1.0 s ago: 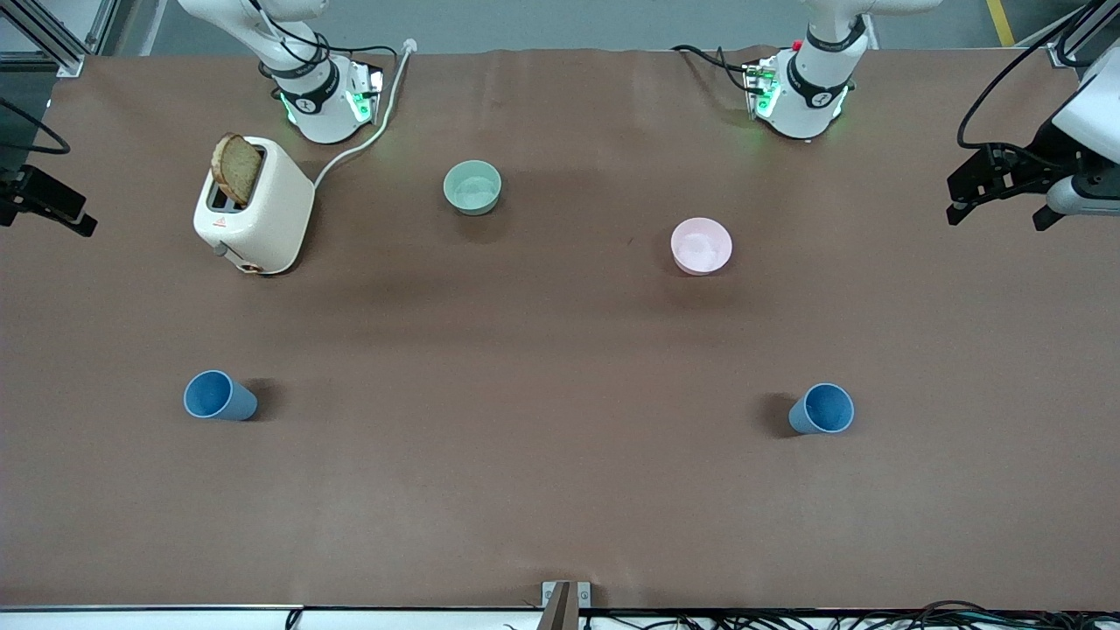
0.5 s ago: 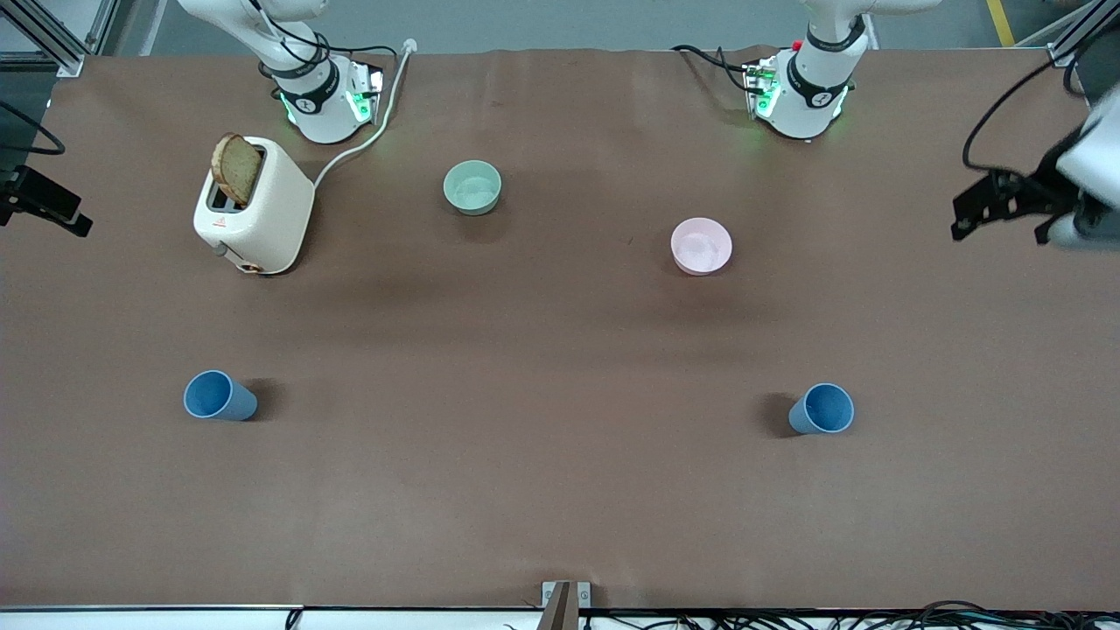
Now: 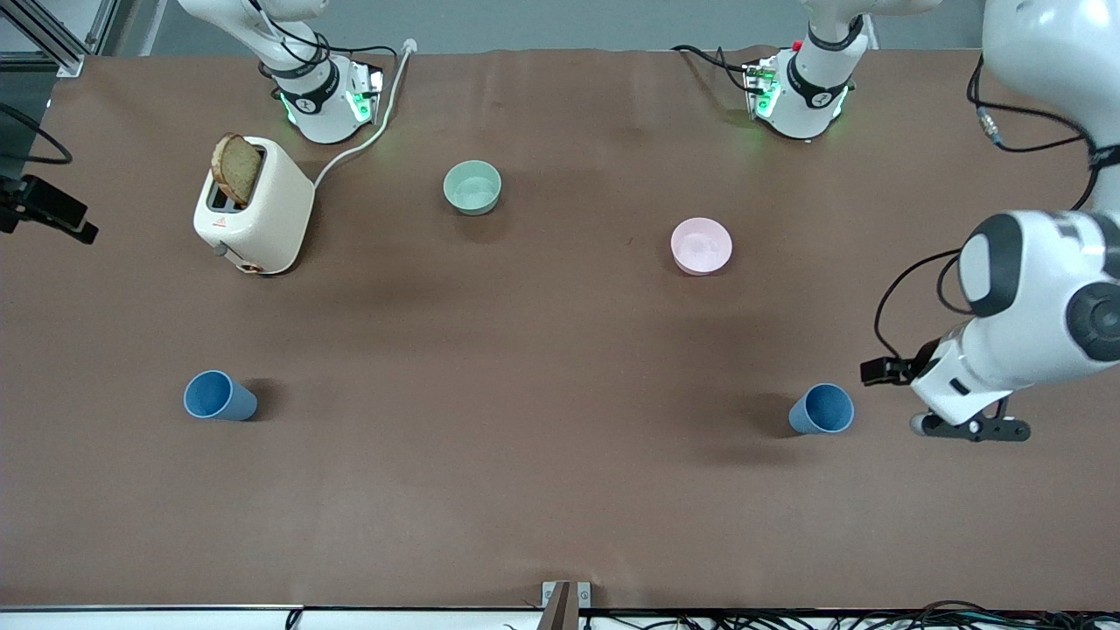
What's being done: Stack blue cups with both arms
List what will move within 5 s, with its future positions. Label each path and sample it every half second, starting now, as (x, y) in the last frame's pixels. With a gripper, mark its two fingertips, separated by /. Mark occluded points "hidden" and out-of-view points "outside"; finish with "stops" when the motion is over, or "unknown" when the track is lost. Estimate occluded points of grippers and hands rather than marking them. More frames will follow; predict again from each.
blue cup: (821, 409) (816, 408) (727, 381) (638, 355) (559, 334) stops
blue cup: (219, 396) (219, 396) (219, 396) (219, 396) (219, 396) (212, 406) (286, 408) (475, 339) (554, 303) (561, 311) (561, 319)
robot's left gripper: (870, 383)/(929, 387) (829, 403)/(869, 405) (825, 406)/(831, 406) (684, 371)/(687, 371) (572, 320)/(575, 319) (554, 337)/(585, 327) (699, 346)/(760, 328) (897, 258)/(980, 255) (935, 213)/(1014, 215) stops
robot's right gripper: (19, 227)/(92, 237) (74, 330)/(138, 334) (134, 384)/(187, 387) (156, 393)/(206, 396) (181, 395)/(212, 397) (188, 405)/(191, 406) (248, 411)/(251, 411) (463, 340)/(465, 340) (533, 302)/(536, 302) (538, 316)/(541, 316) (537, 317)/(539, 317)

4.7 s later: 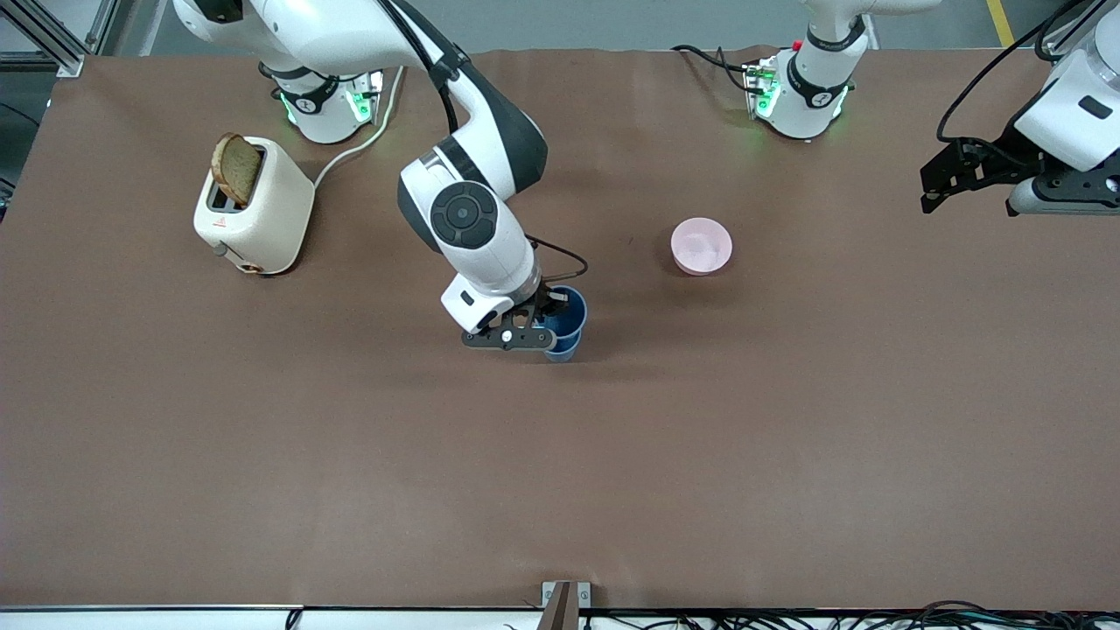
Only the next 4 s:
robot's right gripper: (538, 317)/(540, 317) (536, 317)/(539, 317) (536, 318)/(538, 318) (530, 318)/(544, 318) (481, 334)/(533, 337) (266, 325)/(330, 343) (75, 289)/(145, 310) outside/(6, 255) outside/(56, 242)

